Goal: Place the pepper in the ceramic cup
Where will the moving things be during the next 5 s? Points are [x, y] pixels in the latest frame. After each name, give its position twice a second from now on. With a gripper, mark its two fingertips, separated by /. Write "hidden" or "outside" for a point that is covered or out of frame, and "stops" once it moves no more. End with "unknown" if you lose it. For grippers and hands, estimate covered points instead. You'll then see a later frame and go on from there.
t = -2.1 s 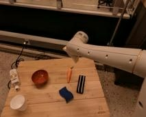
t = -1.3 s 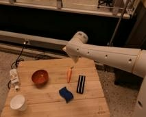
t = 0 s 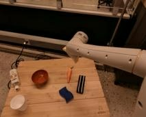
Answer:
robot's right gripper: [64, 50]/[75, 61] [64, 50]/[75, 61] [64, 50]/[75, 61] [64, 50]/[75, 61] [64, 50]/[75, 61] [64, 50]/[75, 61] [64, 50]/[75, 61] [66, 49]/[76, 61] [69, 55]/[74, 69] [66, 60]/[73, 73] [65, 61]/[74, 72]

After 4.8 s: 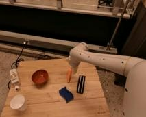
robot's right gripper: [66, 61]/[74, 72] [65, 61]/[74, 72] [65, 61]/[74, 72] [65, 61]/[74, 72] [65, 61]/[74, 72] [66, 60]/[75, 71] [70, 59]/[73, 72] [71, 61]/[71, 74] [71, 61]/[70, 75] [71, 62]/[65, 74] [73, 65]/[63, 71]

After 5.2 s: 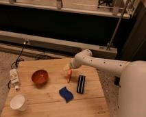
orange toy carrot: [69, 74] [69, 74] [69, 74] [69, 74] [69, 74] [70, 74] [70, 74] [69, 68] [61, 76] [50, 85] [35, 92]
robot's right gripper: [74, 67]/[62, 71] [74, 70]/[62, 72] [73, 71]/[60, 74] [74, 73]/[61, 74] [74, 73]/[61, 74] [71, 75]/[66, 76] [68, 76]/[67, 76] [67, 72]/[66, 72] [66, 74]/[65, 74] [50, 87]/[49, 88] [35, 96]/[35, 97]

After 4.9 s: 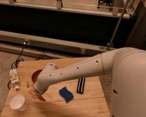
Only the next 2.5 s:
orange toy carrot: [35, 94] [32, 88] [28, 89] [23, 93] [19, 95] [14, 96]
robot's right gripper: [37, 96]/[36, 97] [33, 90]/[33, 91] [29, 92]/[28, 93] [24, 97]/[23, 98] [20, 98]/[20, 99] [14, 100]/[13, 101]

